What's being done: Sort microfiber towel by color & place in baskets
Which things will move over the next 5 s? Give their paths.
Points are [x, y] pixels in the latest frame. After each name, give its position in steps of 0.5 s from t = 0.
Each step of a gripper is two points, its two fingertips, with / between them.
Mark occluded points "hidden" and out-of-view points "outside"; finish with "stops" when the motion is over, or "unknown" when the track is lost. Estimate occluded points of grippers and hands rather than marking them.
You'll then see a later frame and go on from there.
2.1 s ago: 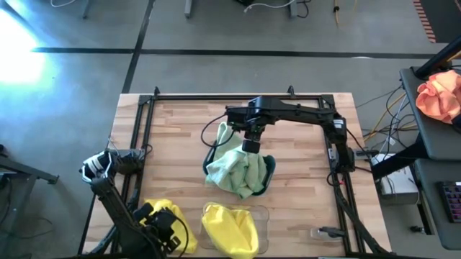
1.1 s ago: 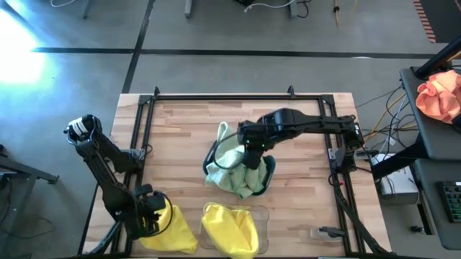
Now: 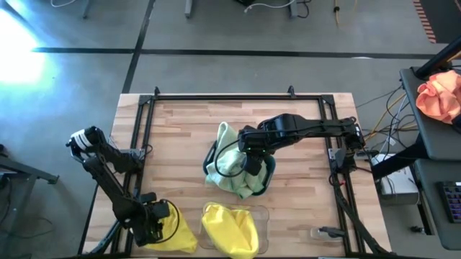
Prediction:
yellow microfiber towel: [169, 229] [170, 227] [174, 223] [187, 214] [217, 215] [226, 221] [232, 225] stops
robot's left gripper: [160, 216]/[162, 225] [162, 218]/[163, 221] [166, 222]/[166, 223] [185, 214]/[186, 215] [221, 218]/[221, 219] [229, 232]/[229, 233] [234, 232]/[235, 239] [217, 214]/[220, 221] [201, 204]/[203, 210] [188, 194]/[190, 201] [182, 193]/[181, 201]
robot's right gripper: [251, 155]/[253, 151] [251, 155]/[253, 151] [251, 153]/[252, 149] [251, 151]/[253, 147] [255, 151]/[256, 146] [255, 151]/[256, 146] [255, 153]/[256, 149] [255, 155]/[255, 150] [248, 153]/[248, 148] [243, 153]/[244, 148] [236, 152]/[236, 147]

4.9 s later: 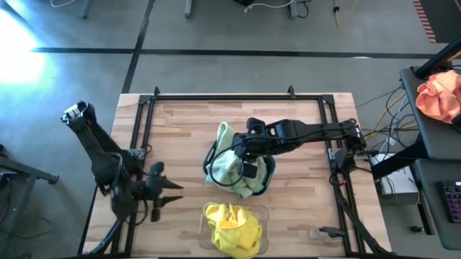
robot's left gripper: [183, 189]/[183, 197] [172, 183]/[169, 190] [169, 175]/[167, 182] [169, 166]/[167, 174] [169, 161]/[168, 168] stops
robot's right gripper: [238, 152]/[239, 147] [231, 155]/[232, 150] [248, 153]/[250, 148] [267, 153]/[268, 148] [281, 150]/[281, 146] [284, 152]/[284, 148] [285, 153]/[285, 149] [288, 154]/[287, 150] [296, 149]/[296, 145] [295, 152]/[295, 148] [293, 158]/[293, 155]

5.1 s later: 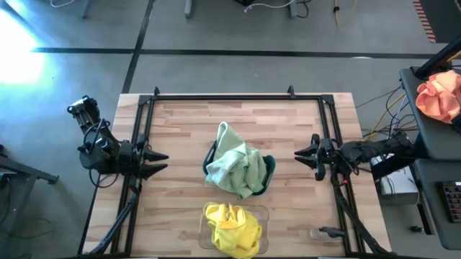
robot's left gripper: [168, 158]/[167, 165] [168, 158]/[167, 165] [170, 161]/[169, 168] [170, 161]/[169, 168] [174, 168]/[174, 175] [148, 215]/[140, 221] [134, 208]/[126, 214] [119, 211]/[111, 215] [119, 212]/[112, 215] [149, 202]/[143, 208] [142, 208]/[135, 212]

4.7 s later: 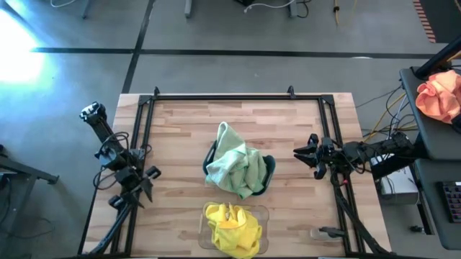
robot's left gripper: [150, 204]/[144, 209] [141, 207]/[134, 211] [165, 187]/[160, 193] [181, 152]/[179, 158] [179, 125]/[180, 130] [182, 127]/[183, 133] stops

